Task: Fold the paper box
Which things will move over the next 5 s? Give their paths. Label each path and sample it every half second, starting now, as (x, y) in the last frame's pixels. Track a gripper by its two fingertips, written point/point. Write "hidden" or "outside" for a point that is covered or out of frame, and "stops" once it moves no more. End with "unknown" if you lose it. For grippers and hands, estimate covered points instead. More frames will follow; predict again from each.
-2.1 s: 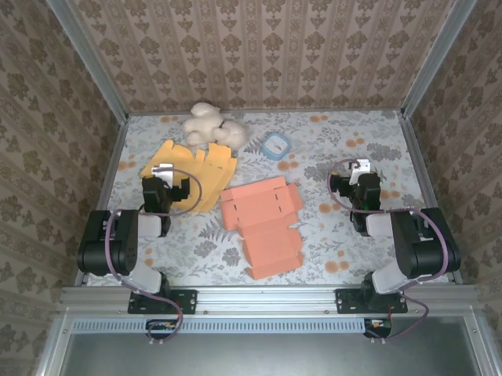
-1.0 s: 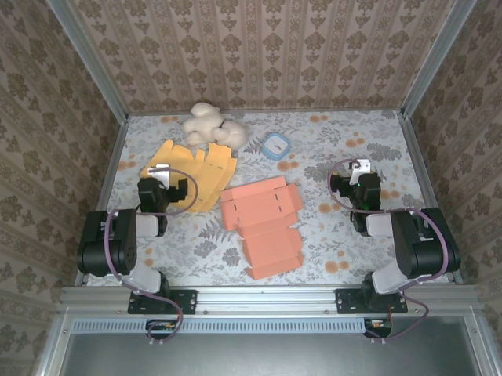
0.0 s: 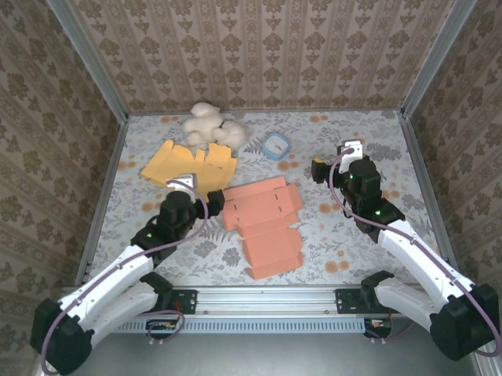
salmon pink paper box: (263, 222) (263, 222) (263, 222) (269, 224) (279, 199) (283, 193) (285, 193) (288, 194) stops
robot's left gripper: (191, 192)/(217, 190) (209, 212)/(230, 213) (214, 212)/(228, 211) (226, 208)/(226, 208) (238, 179)/(239, 179) (252, 163)/(252, 163) (249, 169)/(249, 169) (249, 172)/(249, 172) stops
robot's right gripper: (318, 159)/(349, 156) (325, 162)/(356, 159) (326, 162)/(357, 160) (322, 164)/(354, 161) (310, 166)/(336, 159) (298, 151)/(312, 136) (308, 169)/(314, 153) (312, 165)/(317, 148) (313, 167)/(316, 153) (314, 169)/(316, 156) (312, 168)/(313, 161)

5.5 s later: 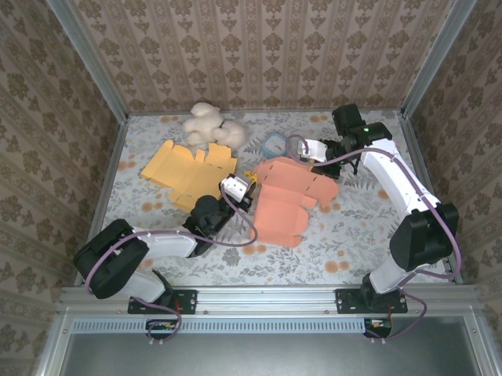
salmon pink paper box: (290, 197) (297, 205) (305, 211) (307, 217) (306, 218) (301, 215) (299, 214) (299, 215) (299, 216) (300, 212) (296, 207)
robot's left gripper: (254, 175)/(254, 175) (247, 177)/(258, 184) (262, 191)/(270, 197) (273, 200)/(279, 203) (267, 186)/(271, 187) (271, 180)/(273, 181) (284, 185)/(287, 186) (268, 192)/(271, 193) (279, 200)/(281, 200) (281, 199)/(283, 200) (249, 198)/(252, 199)
robot's right gripper: (310, 169)/(310, 169) (315, 176)/(316, 175) (322, 179)/(322, 179) (325, 187)/(325, 186) (325, 187)/(325, 187) (323, 189)/(323, 189) (319, 189)/(319, 188) (318, 189)/(318, 188) (317, 187)/(317, 187) (318, 188)/(318, 188) (317, 180)/(317, 180)

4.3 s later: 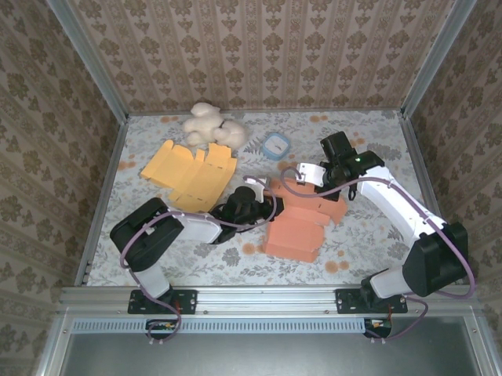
salmon pink paper box: (300, 216) (300, 207) (289, 208) (286, 207) (282, 204) stops
robot's left gripper: (282, 201)/(284, 201) (268, 198)/(270, 199) (224, 197)/(227, 198) (213, 202)/(217, 202) (218, 205)/(222, 206) (220, 200)/(225, 201) (231, 197)/(237, 200) (235, 196)/(241, 199) (228, 192)/(233, 194) (235, 188)/(240, 190) (243, 189)/(247, 191)
robot's right gripper: (317, 188)/(317, 187) (320, 181)/(320, 181) (304, 181)/(304, 181) (292, 181)/(292, 180) (287, 177)/(287, 176) stops

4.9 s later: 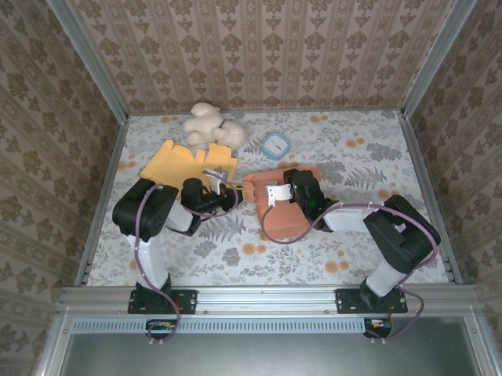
salmon pink paper box: (283, 200) (284, 201) (285, 201) (286, 202) (285, 202) (283, 203) (275, 206) (269, 210) (270, 214) stops
robot's left gripper: (241, 189)/(245, 191) (250, 193)/(254, 195) (254, 194)/(259, 197) (254, 191)/(262, 195) (253, 189)/(263, 193) (252, 186)/(260, 189) (251, 185)/(252, 185) (250, 184)/(251, 185) (256, 187)/(257, 187) (261, 191)/(262, 191) (259, 188)/(263, 191)
robot's right gripper: (287, 173)/(287, 173) (287, 173)/(287, 173) (287, 173)/(287, 173) (287, 174)/(287, 173) (287, 174)/(287, 174) (286, 175)/(286, 174) (284, 178)/(284, 174) (280, 183)/(283, 171) (279, 179)/(288, 168) (278, 185)/(287, 178) (276, 185)/(285, 178)

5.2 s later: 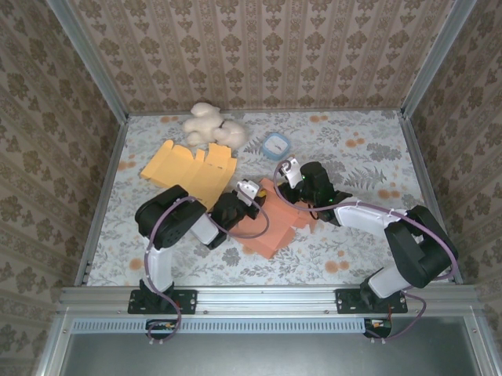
robot's left gripper: (258, 188)/(264, 192) (252, 188)/(257, 191) (258, 185)/(263, 190) (261, 185)/(261, 185) (256, 183)/(261, 186) (258, 187)/(260, 188) (253, 186)/(258, 188) (244, 186)/(256, 192) (251, 186)/(257, 189) (249, 184)/(255, 186) (242, 184)/(255, 189)

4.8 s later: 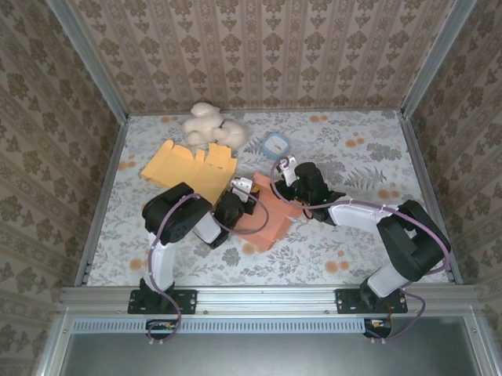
robot's left gripper: (245, 184)/(254, 187) (242, 184)/(255, 189) (254, 176)/(256, 177) (252, 177)/(253, 177) (255, 179)/(256, 179) (255, 181)/(257, 182) (256, 182)/(258, 183) stops
robot's right gripper: (273, 183)/(282, 177) (272, 183)/(281, 177) (272, 182)/(281, 176) (272, 181)/(281, 176) (277, 188)/(289, 183) (288, 190)/(303, 192) (285, 192)/(297, 195) (286, 195)/(298, 197) (298, 205)/(312, 208) (293, 207)/(305, 210) (283, 210)/(295, 212)

